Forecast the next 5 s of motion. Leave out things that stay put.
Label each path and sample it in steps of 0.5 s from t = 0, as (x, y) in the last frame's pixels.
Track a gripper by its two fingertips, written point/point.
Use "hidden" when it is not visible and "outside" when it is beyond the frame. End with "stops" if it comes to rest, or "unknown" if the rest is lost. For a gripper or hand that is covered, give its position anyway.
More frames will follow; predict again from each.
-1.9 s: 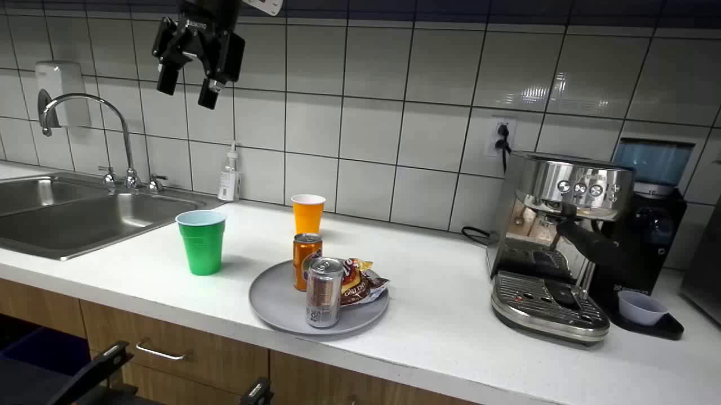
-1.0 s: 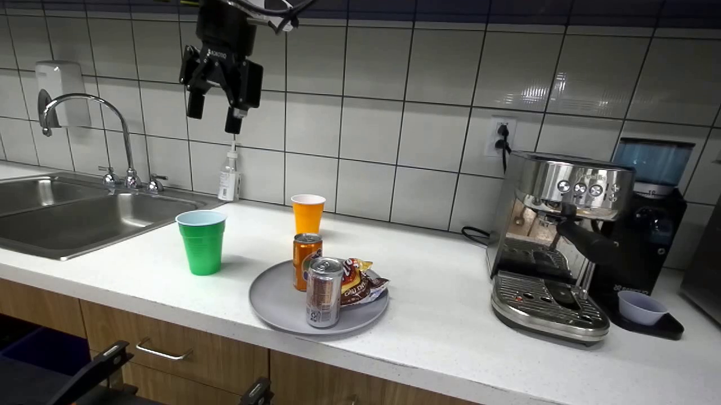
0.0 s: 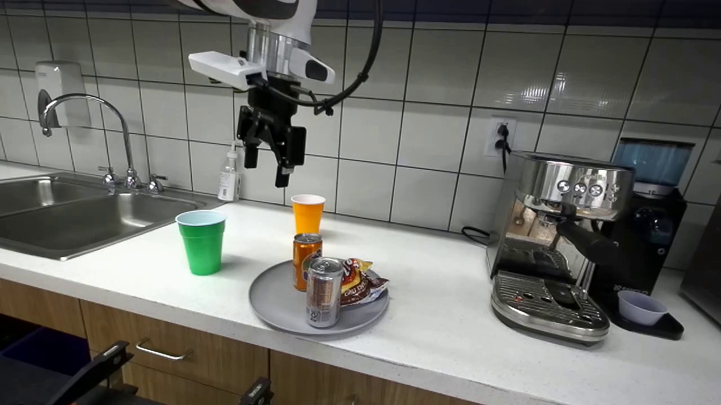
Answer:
orange Fanta can: (308, 263) (308, 263) (308, 263) (308, 263) (307, 262) (304, 259) (302, 253) (303, 242) (315, 232) (338, 231) (362, 231)
gripper: (282, 186)/(251, 169) (298, 215)/(268, 197) (304, 241)/(273, 224) (312, 253)/(280, 238) (321, 254)/(291, 239) (319, 255)/(299, 245) (316, 252)/(297, 242) (314, 236)/(296, 226) (324, 223)/(307, 214) (346, 225)/(329, 214) (375, 227)/(358, 215)

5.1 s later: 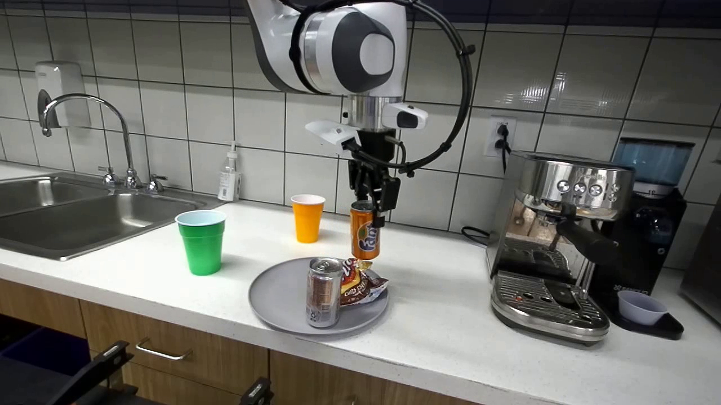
orange Fanta can: (365, 231) (397, 237) (425, 252) (432, 264) (435, 268) stops
gripper: (379, 227)/(362, 215) (411, 234)/(395, 221) (439, 250)/(423, 236) (445, 263)/(431, 249) (448, 268)/(434, 253) (455, 260)/(434, 240) (439, 243)/(419, 225) (416, 232)/(396, 213) (390, 246)/(373, 226) (364, 255)/(355, 231) (355, 259)/(354, 233)

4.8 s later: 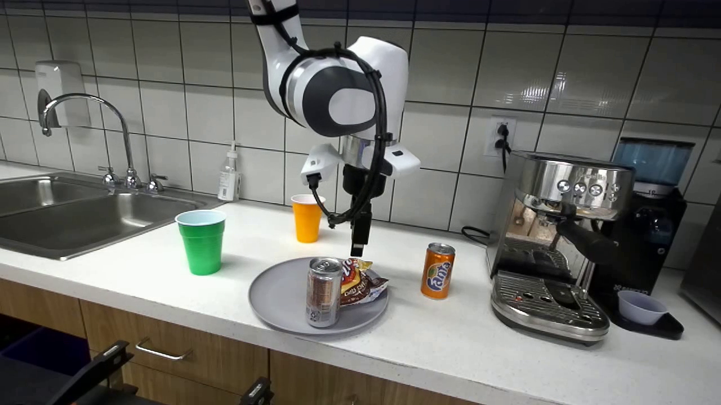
Fritos chip bag: (356, 282) (356, 282) (356, 283) (356, 284) (356, 284) (355, 284) (355, 284) (355, 282) (355, 279) (357, 268) (362, 246)
gripper: (357, 256)/(354, 231) (354, 265)/(357, 239) (352, 277)/(359, 250) (351, 283)/(359, 255) (350, 287)/(360, 260) (350, 288)/(360, 261) (352, 287)/(359, 268) (356, 279)/(357, 276) (357, 277)/(357, 276) (356, 259)/(356, 259) (366, 239)/(366, 238)

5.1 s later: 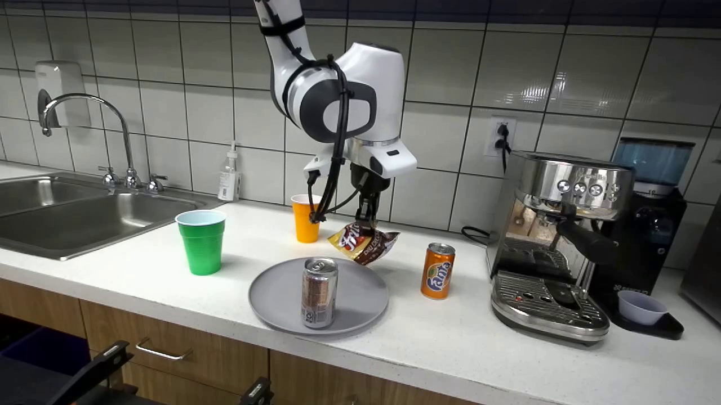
Fritos chip bag: (363, 243) (374, 240) (385, 236) (393, 235) (392, 253) stops
gripper: (367, 236)/(367, 236) (385, 220)/(385, 220) (392, 225)/(392, 224) (398, 229)/(398, 229) (401, 234)/(401, 229) (403, 235)/(401, 218) (395, 229)/(392, 209) (383, 231)/(377, 211) (377, 236)/(366, 217) (369, 242)/(357, 222) (357, 252)/(345, 231)

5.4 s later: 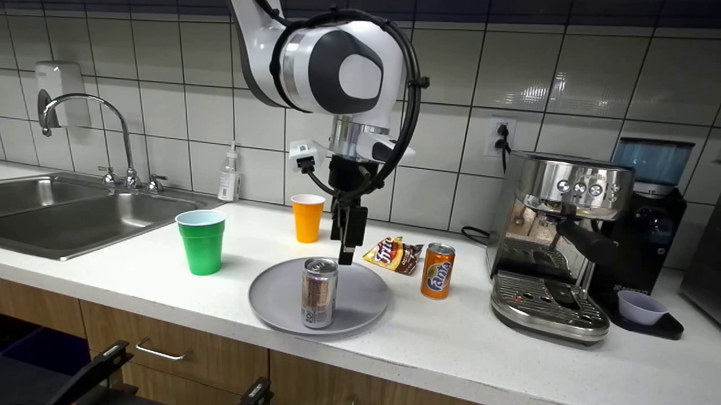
silver soda can: (319, 292) (319, 292) (319, 292) (319, 292) (319, 292) (319, 292) (320, 293) (321, 290) (325, 276) (337, 262) (368, 253)
gripper: (346, 264)/(335, 242) (343, 270)/(331, 246) (340, 279)/(327, 254) (337, 281)/(324, 256) (332, 282)/(319, 257) (328, 285)/(315, 260) (324, 286)/(315, 269) (324, 285)/(315, 268) (327, 267)/(318, 250) (339, 255)/(330, 239) (373, 246)/(364, 230)

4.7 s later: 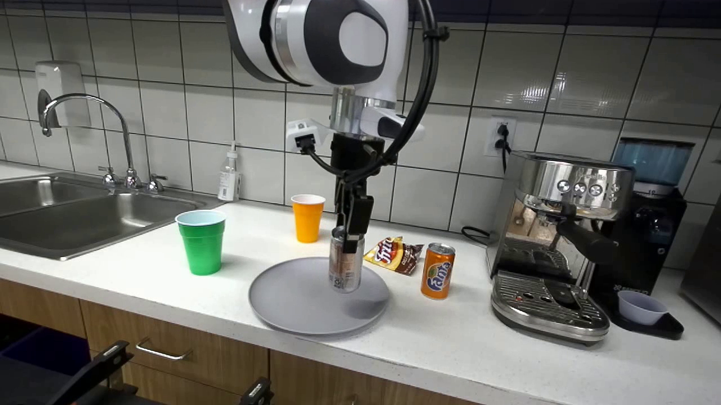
silver soda can: (346, 260) (379, 251) (403, 256) (427, 270) (446, 288) (455, 295) (459, 301) stops
gripper: (349, 253)/(341, 237) (383, 245)/(374, 229) (410, 250)/(399, 235) (435, 264)/(423, 249) (455, 281)/(442, 266) (465, 290)/(450, 275) (476, 284)/(454, 263) (479, 271)/(455, 251) (467, 248)/(441, 230) (434, 233)/(410, 217) (394, 220)/(371, 206)

